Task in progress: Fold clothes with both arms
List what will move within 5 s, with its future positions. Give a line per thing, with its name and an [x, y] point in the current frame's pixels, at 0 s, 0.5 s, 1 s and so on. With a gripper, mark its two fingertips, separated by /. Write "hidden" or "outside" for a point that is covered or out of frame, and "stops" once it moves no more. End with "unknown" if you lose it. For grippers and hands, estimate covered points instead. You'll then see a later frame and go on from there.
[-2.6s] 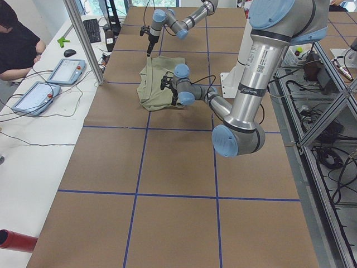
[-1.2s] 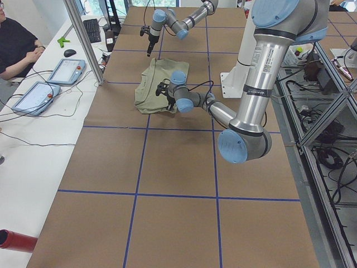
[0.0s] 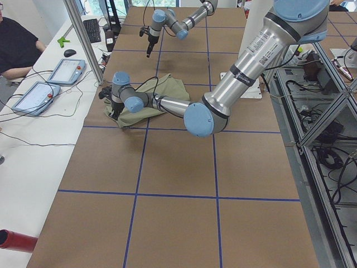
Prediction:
olive green shirt: [150, 100] [149, 101] [148, 102] [148, 102] [148, 102] [149, 101] [149, 101] [150, 101] [155, 96] [163, 90] [169, 84]
robot's left gripper: [116, 120]/[117, 119] [117, 116]/[124, 109] [118, 117]/[126, 107] [119, 119]/[127, 109] stops
robot's right gripper: [148, 58]/[151, 51] [142, 64]/[145, 58] [141, 75]/[145, 69] [145, 82]/[147, 77] [146, 83]/[147, 78] [147, 84]/[148, 80] [147, 83]/[147, 82] [150, 80]/[150, 79] [167, 71]/[167, 71] [181, 66]/[181, 66] [178, 66]/[178, 66]

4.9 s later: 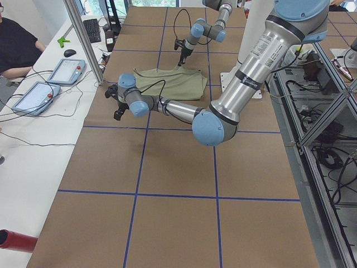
robot's left gripper: [119, 120]/[128, 110] [119, 120]/[128, 110] [119, 120]/[128, 110] [119, 120]/[128, 110] [119, 120]/[128, 110] [119, 120]/[128, 110] [119, 120]/[128, 110] [119, 119]/[128, 109] [120, 116]/[129, 105] [125, 111]/[133, 101] [127, 109]/[135, 99]
robot's right gripper: [179, 66]/[179, 66] [174, 65]/[174, 61] [169, 74]/[169, 66] [176, 74]/[174, 65] [181, 76]/[179, 67] [180, 72]/[178, 63] [179, 64]/[176, 54] [178, 59]/[175, 50] [169, 59]/[166, 50] [161, 66]/[159, 58] [161, 68]/[159, 59]

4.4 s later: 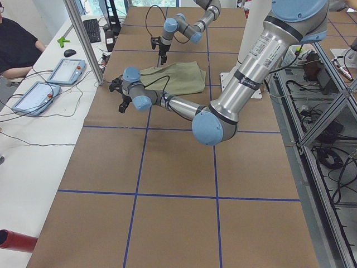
robot's left gripper: [123, 112]/[131, 102] [127, 110]/[134, 99] [127, 109]/[135, 99] [128, 110]/[136, 99] [128, 110]/[136, 100] [128, 111]/[136, 100] [129, 111]/[137, 101] [129, 111]/[137, 101] [131, 109]/[138, 98] [148, 101]/[152, 88] [177, 88]/[177, 75]
robot's right gripper: [162, 65]/[160, 56] [161, 68]/[159, 59] [160, 63]/[157, 54] [155, 63]/[152, 53] [158, 72]/[155, 63] [160, 73]/[157, 65] [163, 73]/[159, 64] [161, 66]/[157, 58] [157, 55]/[153, 47] [158, 50]/[156, 43] [170, 48]/[171, 44]

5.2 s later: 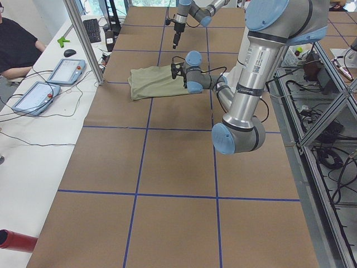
robot's left gripper: [185, 86]/[183, 73] [201, 87]/[197, 76] [203, 90]/[199, 80] [203, 93]/[199, 83] [202, 92]/[199, 84] [202, 92]/[199, 84] [200, 88]/[200, 87] stops
robot's right gripper: [174, 49]/[176, 46] [178, 54]/[182, 52] [179, 54]/[183, 52] [179, 55]/[183, 53] [179, 55]/[183, 53] [179, 55]/[183, 52] [180, 56]/[184, 54] [185, 61]/[191, 59] [192, 68]/[200, 65] [193, 70]/[201, 67] [190, 69]/[198, 67]

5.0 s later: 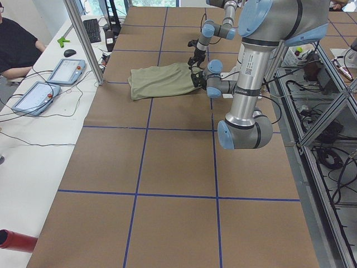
olive green shirt: [167, 80] [167, 80] [167, 80] [167, 80] [167, 80] [172, 79] [174, 79] [172, 80] [170, 81] stops
robot's left gripper: [200, 85]/[200, 85] [200, 86]/[200, 85] [200, 86]/[200, 85] [200, 85]/[200, 84] [201, 79]/[201, 78] [205, 67]/[205, 66] [195, 63]/[195, 62] [177, 65]/[177, 64] [164, 76]/[164, 75] [160, 87]/[160, 86] [159, 90]/[159, 87]
robot's right gripper: [190, 69]/[198, 67] [192, 70]/[199, 67] [192, 71]/[198, 69] [195, 70]/[195, 70] [195, 67]/[195, 67] [205, 52]/[205, 52] [202, 50]/[202, 49] [185, 52]/[185, 52] [169, 61]/[169, 61] [160, 70]/[160, 69] [158, 70]/[160, 69]

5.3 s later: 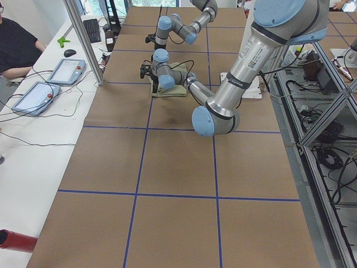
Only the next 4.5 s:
robot's left gripper: [154, 93]/[155, 84] [151, 97]/[154, 85] [151, 96]/[154, 85] [151, 95]/[154, 84] [155, 94]/[157, 83] [166, 94]/[167, 83] [163, 97]/[163, 86] [154, 100]/[153, 90] [142, 101]/[141, 91] [138, 101]/[139, 89]
robot's right gripper: [154, 67]/[159, 63] [165, 70]/[170, 64] [172, 79]/[174, 71] [159, 74]/[161, 66] [145, 62]/[149, 54] [142, 56]/[145, 48] [142, 55]/[145, 48] [143, 54]/[146, 47] [144, 54]/[147, 46] [144, 46]/[145, 39]

